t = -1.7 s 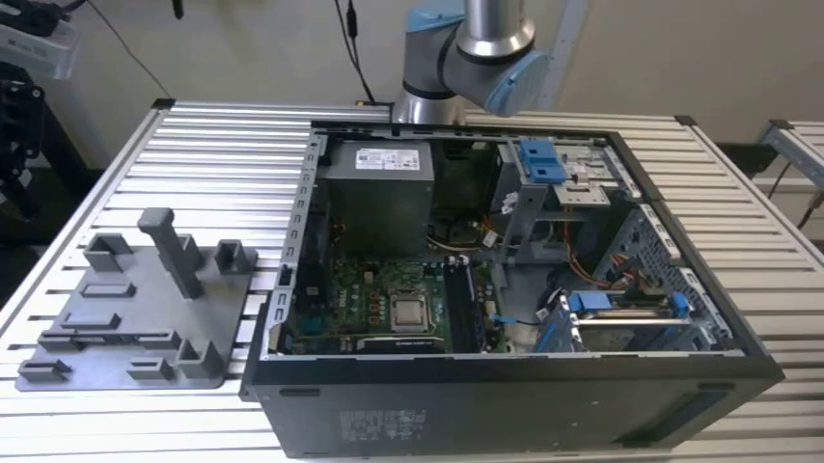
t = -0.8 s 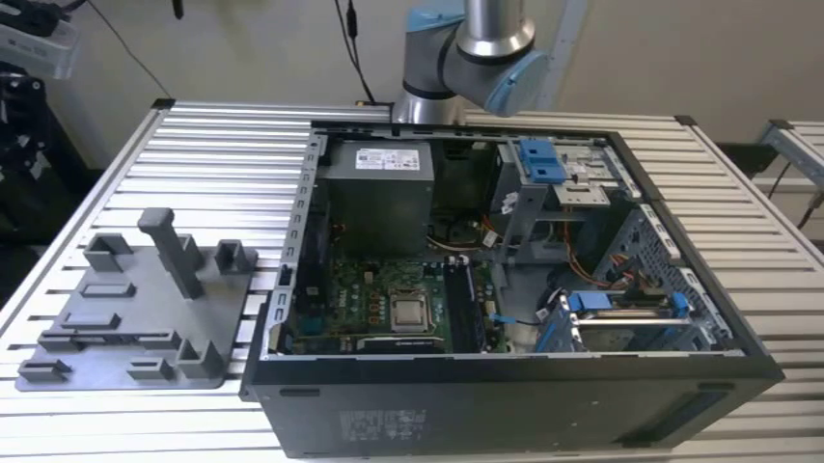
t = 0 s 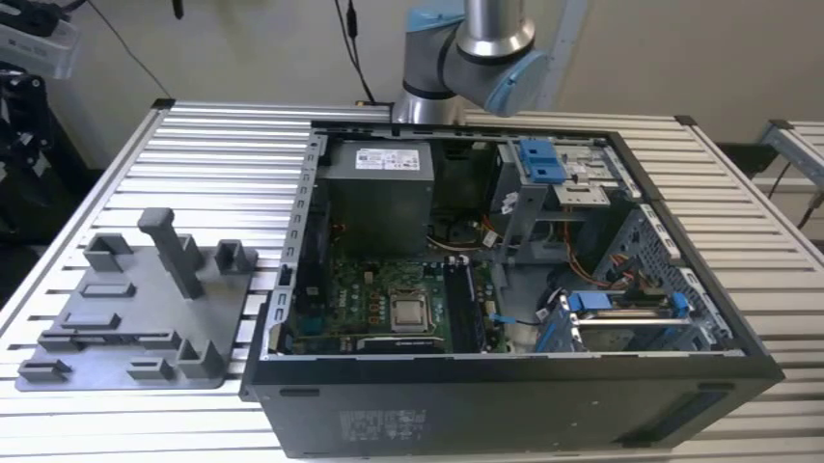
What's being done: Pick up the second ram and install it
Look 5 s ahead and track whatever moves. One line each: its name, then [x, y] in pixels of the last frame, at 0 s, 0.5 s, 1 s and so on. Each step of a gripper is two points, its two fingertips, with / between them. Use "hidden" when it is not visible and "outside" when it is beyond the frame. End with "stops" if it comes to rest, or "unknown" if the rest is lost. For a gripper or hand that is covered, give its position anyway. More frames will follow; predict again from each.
gripper: [44, 205]/[13, 231] [45, 206]/[14, 232] [47, 209]/[17, 235] [47, 210]/[17, 236] [47, 211]/[17, 236] [49, 213]/[20, 239] [53, 218]/[24, 244] [58, 225]/[30, 251] [63, 232]/[36, 257] [68, 238]/[41, 264] [71, 244]/[45, 269]

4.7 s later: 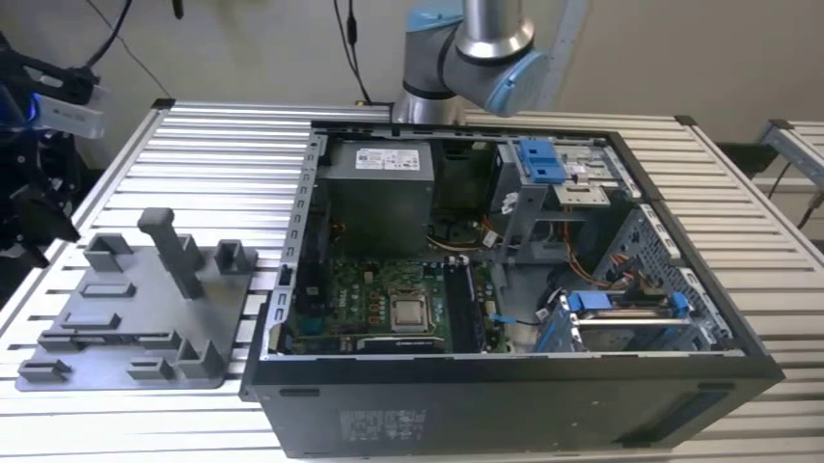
gripper: [70, 241]/[43, 266] [72, 245]/[46, 271] [76, 250]/[50, 276] [80, 256]/[56, 281] [84, 261]/[61, 287] [89, 267]/[66, 292] [93, 272]/[71, 298] [97, 277]/[76, 303] [100, 282]/[81, 307] stops

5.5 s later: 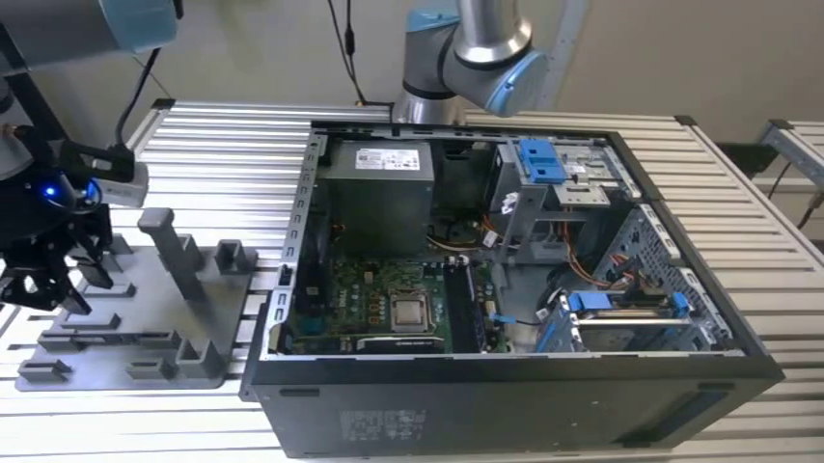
gripper: [104, 288]/[85, 313] [107, 293]/[88, 318] [108, 298]/[91, 323] [109, 304]/[93, 329] [108, 309]/[93, 335] [110, 312]/[96, 338] [111, 314]/[97, 340] [112, 315]/[98, 341] [114, 318]/[101, 344] [117, 321]/[104, 347] [119, 324]/[106, 349]

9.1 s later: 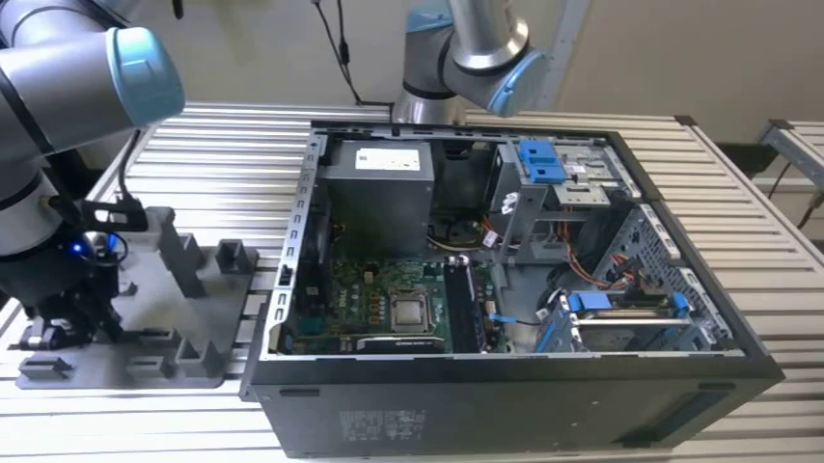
RAM stick: [108, 336] [106, 334] [104, 331] [102, 329] [100, 327] [96, 324] [92, 321] [88, 316] [83, 311] [78, 305] [73, 300]
gripper: [115, 338]/[113, 341] [113, 336]/[112, 339] [110, 333]/[109, 336] [108, 330]/[107, 333] [106, 328]/[105, 331] [104, 326]/[102, 329] [101, 322]/[99, 325] [97, 318]/[95, 321] [93, 313]/[91, 316] [88, 308]/[87, 311] [83, 303]/[82, 306]

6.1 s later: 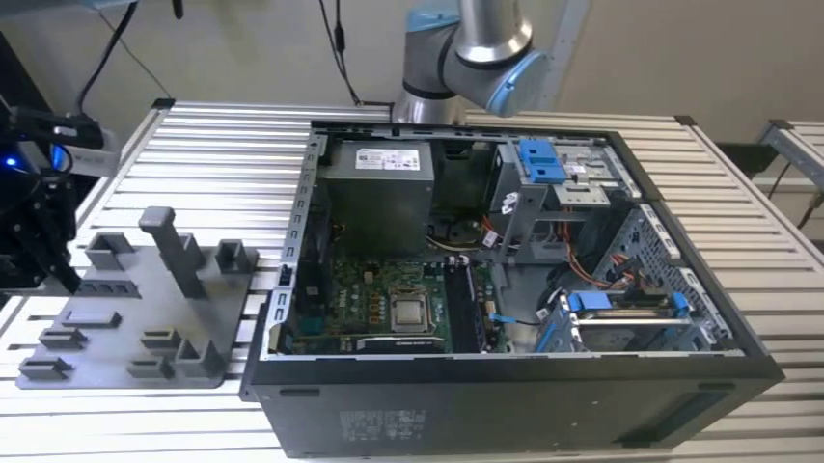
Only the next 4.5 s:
RAM stick: [63, 288] [57, 282] [51, 276] [47, 270] [42, 264] [35, 256] [28, 247] [20, 239] [13, 230] [4, 218]
gripper: [73, 291]/[71, 294] [68, 285]/[66, 288] [63, 280]/[61, 283] [58, 274]/[56, 277] [52, 267]/[50, 271] [45, 260]/[43, 263] [39, 253]/[36, 256] [31, 244]/[28, 247] [22, 234]/[19, 237] [12, 223]/[9, 226]

